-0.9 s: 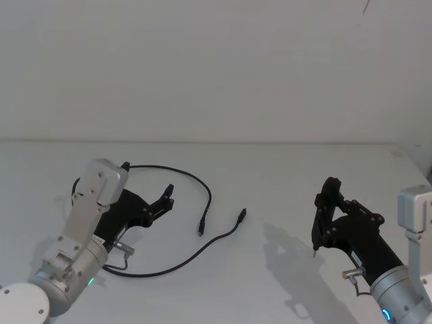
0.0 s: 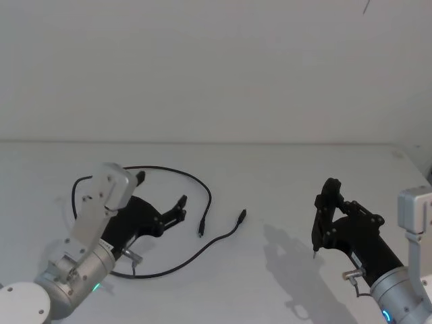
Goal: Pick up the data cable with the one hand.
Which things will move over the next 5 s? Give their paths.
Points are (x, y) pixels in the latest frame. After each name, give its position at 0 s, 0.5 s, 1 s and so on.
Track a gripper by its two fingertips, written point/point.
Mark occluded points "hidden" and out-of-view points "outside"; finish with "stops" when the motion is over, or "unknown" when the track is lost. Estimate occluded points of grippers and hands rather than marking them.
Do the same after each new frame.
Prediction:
black data cable: (149, 219) (149, 222) (149, 222) (151, 222) (153, 222) (156, 221) (160, 221) (163, 220) (166, 220) stops
black test pen: (323, 215) (323, 218) (323, 218) (323, 218) (323, 218) (323, 218) (323, 218) (323, 218) (320, 210) (317, 195) (316, 186)
left gripper: (142, 172)/(185, 196) (177, 211)/(214, 239) (199, 240)/(232, 271) (207, 243)/(229, 263) (216, 245)/(226, 255) (221, 247)/(225, 251) stops
right gripper: (319, 199)/(333, 193) (318, 201)/(333, 195) (318, 201)/(333, 195) (318, 201)/(333, 195) (318, 201)/(333, 195) (318, 201)/(333, 195) (318, 201)/(333, 195) (318, 201)/(333, 195) (315, 192)/(330, 186) (313, 177)/(328, 171) (313, 168)/(329, 164)

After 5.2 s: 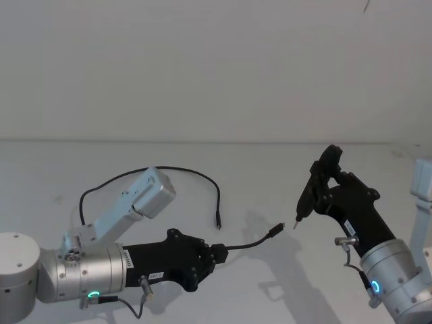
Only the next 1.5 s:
black test pen: (316, 185) (313, 185) (309, 186) (306, 186)

